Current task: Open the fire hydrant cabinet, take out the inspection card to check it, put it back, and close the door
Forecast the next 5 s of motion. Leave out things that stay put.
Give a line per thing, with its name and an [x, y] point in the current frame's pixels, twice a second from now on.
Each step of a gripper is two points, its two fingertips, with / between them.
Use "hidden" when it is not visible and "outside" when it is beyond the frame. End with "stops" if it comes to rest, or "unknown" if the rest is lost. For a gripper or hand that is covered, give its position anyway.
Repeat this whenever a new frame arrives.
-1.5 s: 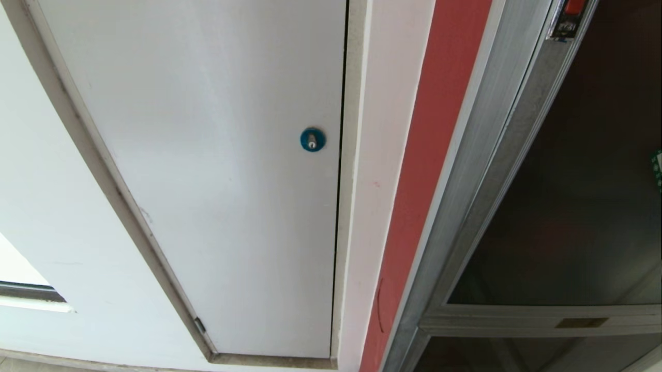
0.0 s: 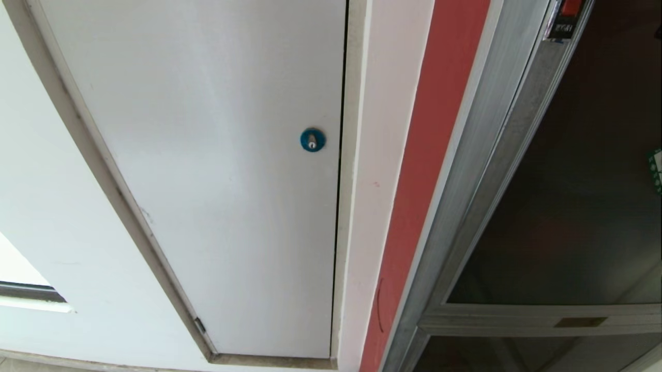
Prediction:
robot's right gripper: outside outside outside outside outside outside [574, 2]/[574, 3] [562, 13]/[562, 14] [564, 12]/[564, 14] [605, 5]/[604, 6] outside

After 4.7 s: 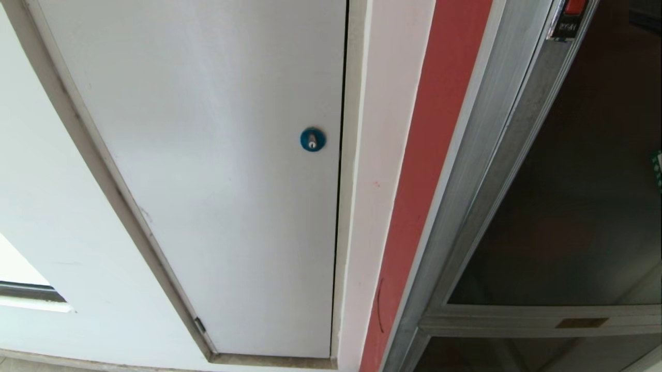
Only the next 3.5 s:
robot's right gripper: [645, 7]/[644, 8] outside outside outside outside outside outside outside

